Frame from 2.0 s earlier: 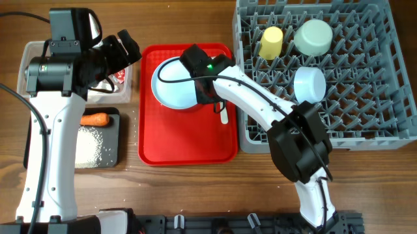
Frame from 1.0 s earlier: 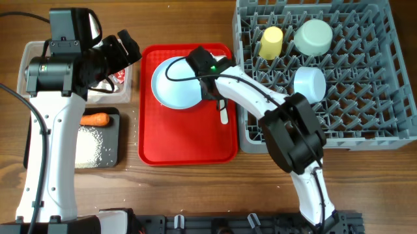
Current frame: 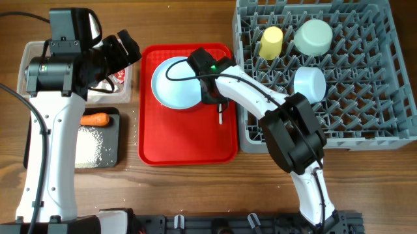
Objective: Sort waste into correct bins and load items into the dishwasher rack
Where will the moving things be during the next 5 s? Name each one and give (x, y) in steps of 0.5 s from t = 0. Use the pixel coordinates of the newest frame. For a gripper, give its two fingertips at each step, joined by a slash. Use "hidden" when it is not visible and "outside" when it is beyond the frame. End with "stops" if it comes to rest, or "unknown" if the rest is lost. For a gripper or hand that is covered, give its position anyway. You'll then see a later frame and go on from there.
white plastic spoon: (220, 99) (220, 86) (274, 71) (288, 76) (289, 86) (289, 94) hidden (289, 94) stops
robot's right gripper: (220, 97)/(221, 97) (218, 87)/(218, 87) (276, 61)/(277, 61) (291, 70)/(292, 70) (284, 72)/(298, 71) (257, 65)/(265, 65) (203, 67)/(212, 66) (197, 79)/(205, 79) (200, 80)/(208, 80) (202, 78)/(210, 77) (206, 81)/(213, 81)

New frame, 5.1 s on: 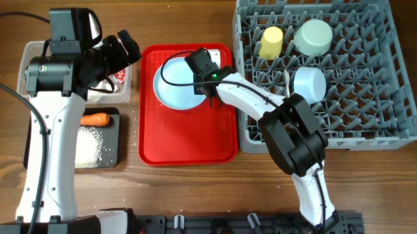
light blue plate: (182, 84) (184, 73) (227, 53) (307, 47) (352, 55) (351, 60) (350, 64) stops
robot's right gripper: (206, 81)/(212, 81) (209, 76)/(209, 76) (257, 40)/(257, 40) (368, 34)/(368, 34) (393, 38)/(394, 38) (389, 40)/(390, 40) (369, 46)/(374, 43) (343, 45)/(383, 35) (306, 24)/(345, 18) stops

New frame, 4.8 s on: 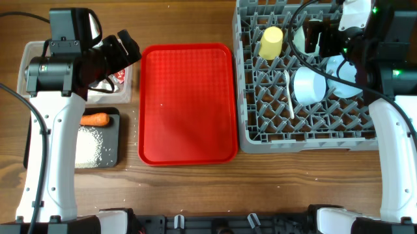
robot's left gripper: (106, 64)/(137, 46) (106, 64)/(137, 46) (106, 64)/(137, 46) (106, 64)/(137, 46) (106, 64)/(137, 46) (106, 64)/(137, 46) (106, 64)/(137, 46) (105, 64)/(137, 46) (67, 94)/(106, 80) (106, 123)/(136, 118) (114, 121)/(143, 120)
robot's right gripper: (304, 24)/(343, 18) (316, 27)/(363, 15) (322, 99)/(375, 82) (309, 114)/(344, 109) (293, 120)/(328, 116) stops

